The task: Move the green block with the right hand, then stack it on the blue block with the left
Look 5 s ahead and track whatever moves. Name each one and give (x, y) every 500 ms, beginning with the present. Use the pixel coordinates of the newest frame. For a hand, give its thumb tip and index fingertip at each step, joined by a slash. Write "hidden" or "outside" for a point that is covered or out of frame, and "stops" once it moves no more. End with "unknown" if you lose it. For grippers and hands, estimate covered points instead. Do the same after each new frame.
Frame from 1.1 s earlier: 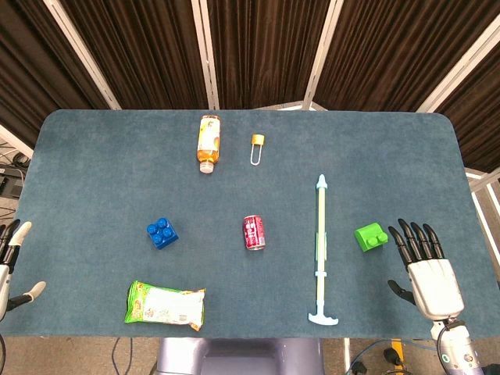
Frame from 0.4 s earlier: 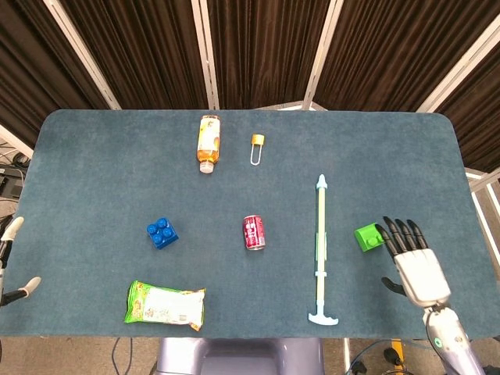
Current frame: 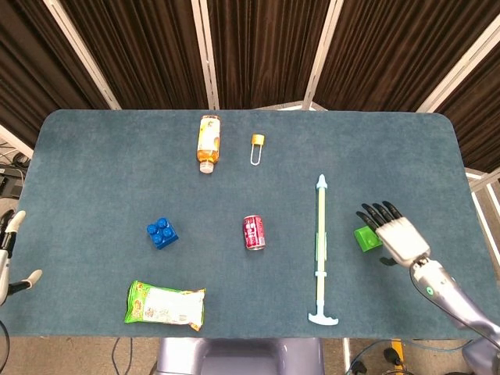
green toy block: (371, 237) (369, 236) (363, 230) (310, 248) hidden (249, 277) (237, 284) stops
left robot hand: (41, 272)/(23, 212) (42, 268)/(27, 209) (43, 267)/(28, 209) (47, 268)/(33, 209) (38, 267)/(22, 209) (37, 266)/(22, 209) (48, 267)/(35, 208) (98, 274)/(97, 216) (171, 286)/(188, 231) (206, 297)/(227, 248) (221, 303)/(242, 256)
right robot hand: (380, 259)/(357, 213) (373, 252)/(346, 215) (364, 245)/(348, 223) (309, 266)/(291, 256) (248, 297)/(237, 298) (243, 295)/(225, 298) (264, 277)/(242, 263) (316, 267)/(301, 238) (373, 271)/(367, 221) (387, 269)/(384, 215) (388, 267)/(385, 214)

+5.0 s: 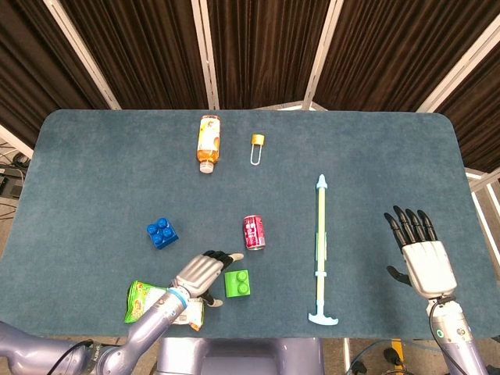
green toy block: (237, 284) (237, 285) (238, 282) (205, 250) (146, 227) (148, 228) (157, 228) (159, 227) stops
left robot hand: (221, 303)/(242, 256) (231, 304)/(249, 269) (234, 299)/(248, 266) (203, 269)/(214, 234) (148, 244)/(151, 209) (148, 245)/(152, 211) (156, 244)/(161, 211) (158, 242)/(162, 211) (160, 242)/(164, 211) (153, 242)/(156, 198) (115, 240)/(112, 183)
right robot hand: (388, 267)/(385, 214) (389, 266)/(386, 213) (389, 266)/(387, 212) (386, 267)/(382, 213) (380, 269)/(373, 216) stops

